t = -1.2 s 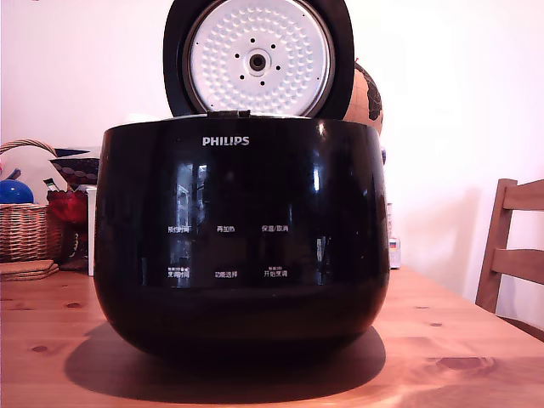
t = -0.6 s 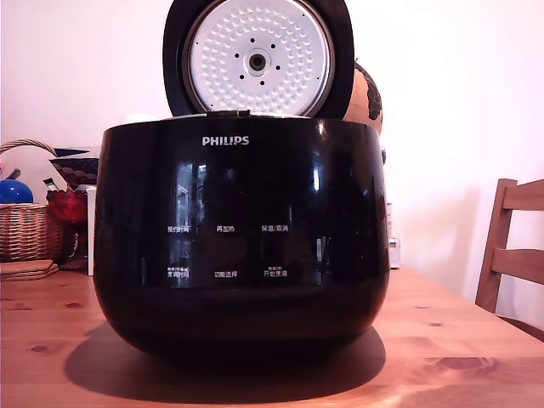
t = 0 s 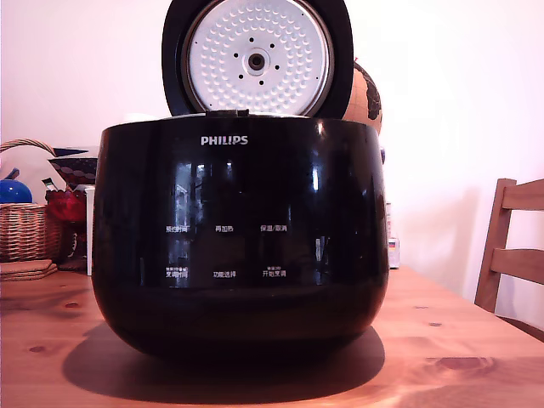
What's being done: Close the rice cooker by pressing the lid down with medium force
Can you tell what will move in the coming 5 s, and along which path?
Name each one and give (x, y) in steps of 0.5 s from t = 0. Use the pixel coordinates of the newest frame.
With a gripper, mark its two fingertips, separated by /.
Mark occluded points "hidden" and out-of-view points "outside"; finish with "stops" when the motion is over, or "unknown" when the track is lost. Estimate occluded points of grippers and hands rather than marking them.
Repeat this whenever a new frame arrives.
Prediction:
black rice cooker lid: (258, 54) (257, 53) (256, 53) (256, 52) (254, 51) (251, 53) (249, 55) (250, 56) (251, 55) (249, 60) (248, 66)
black robot gripper: outside outside outside (220, 24)/(214, 28) (217, 40)/(210, 44) (225, 42)/(218, 46) (235, 41)/(228, 44) (235, 41)/(228, 44) (237, 25)/(231, 29) (235, 21)/(228, 25) (223, 22)/(216, 25)

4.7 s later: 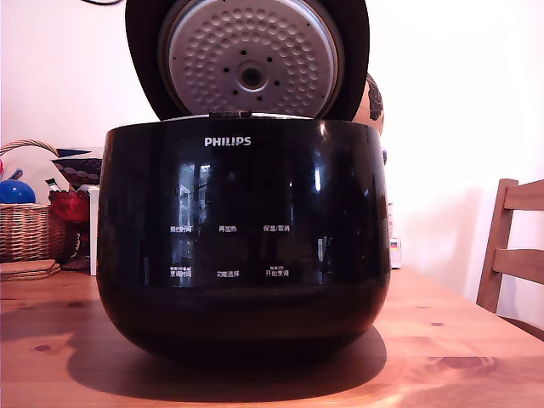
black rice cooker lid: (248, 62) (247, 68) (246, 72) (244, 75) (244, 74) (244, 81) (244, 88) (244, 89) (244, 91) stops
black robot gripper: (234, 21)/(227, 25) (217, 22)/(210, 26) (201, 25)/(194, 28) (188, 33)/(181, 37) (176, 31)/(170, 36) (185, 46)/(178, 50) (186, 57)/(180, 62) (183, 60)/(177, 65) (184, 59)/(178, 65) (181, 54)/(176, 60) (178, 49)/(174, 56)

